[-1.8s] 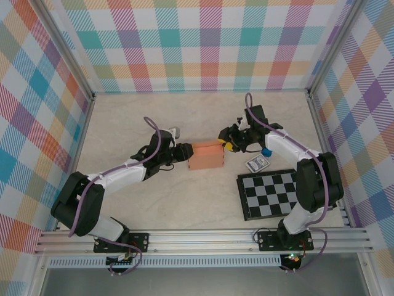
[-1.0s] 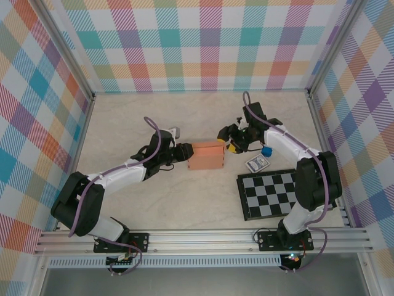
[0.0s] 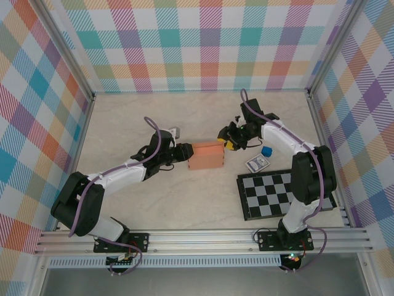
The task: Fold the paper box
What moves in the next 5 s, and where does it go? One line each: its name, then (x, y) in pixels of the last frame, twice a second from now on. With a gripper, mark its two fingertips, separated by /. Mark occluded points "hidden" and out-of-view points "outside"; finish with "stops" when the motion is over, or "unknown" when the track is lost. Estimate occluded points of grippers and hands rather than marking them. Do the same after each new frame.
robot's left gripper: (187, 151)/(192, 150) (187, 151)/(192, 150) (180, 155)/(192, 154) (175, 148)/(188, 143) (178, 159)/(187, 152) (176, 158)/(186, 148) (179, 157)/(188, 146) (182, 156)/(189, 145) (185, 156)/(191, 148) stops
robot's right gripper: (218, 141)/(223, 145) (220, 145)/(224, 148) (221, 145)/(223, 147) (222, 145)/(224, 147) (223, 145)/(225, 147) (225, 147)/(227, 149) (224, 147)/(231, 153) (222, 145)/(233, 159) (223, 146)/(229, 161) (220, 147)/(224, 162) (221, 149)/(224, 158)

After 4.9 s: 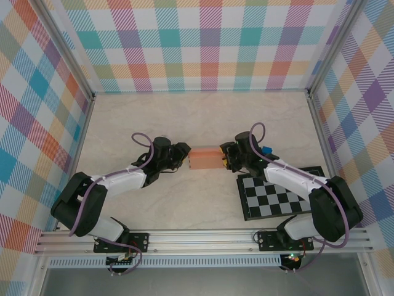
robot's left gripper: (187, 154)/(190, 149) (189, 151)/(191, 148) (188, 150)/(194, 148) (185, 155)/(197, 155) (184, 159)/(196, 161) (183, 163)/(195, 169) (184, 153)/(196, 159) (186, 164)/(196, 169) (183, 144)/(194, 152) stops
robot's right gripper: (221, 149)/(223, 158) (223, 149)/(225, 156) (225, 149)/(226, 154) (225, 147)/(226, 152) (223, 146)/(225, 151) (220, 145)/(223, 150) (218, 144)/(221, 149) stops

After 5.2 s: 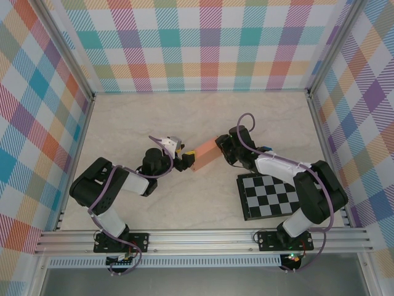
robot's left gripper: (184, 146)/(195, 152) (184, 145)/(195, 151) (183, 146)/(194, 152) (152, 135)/(171, 138) (118, 144)/(141, 140) (119, 148)/(141, 143) (128, 149)/(148, 148) (128, 147)/(148, 146) stops
robot's right gripper: (217, 142)/(222, 150) (205, 133)/(217, 148) (203, 149)/(212, 160) (193, 151)/(203, 158) (200, 154)/(212, 163) (226, 133)/(247, 133) (262, 160)/(285, 159) (262, 153)/(283, 152) (261, 144)/(281, 144) stops

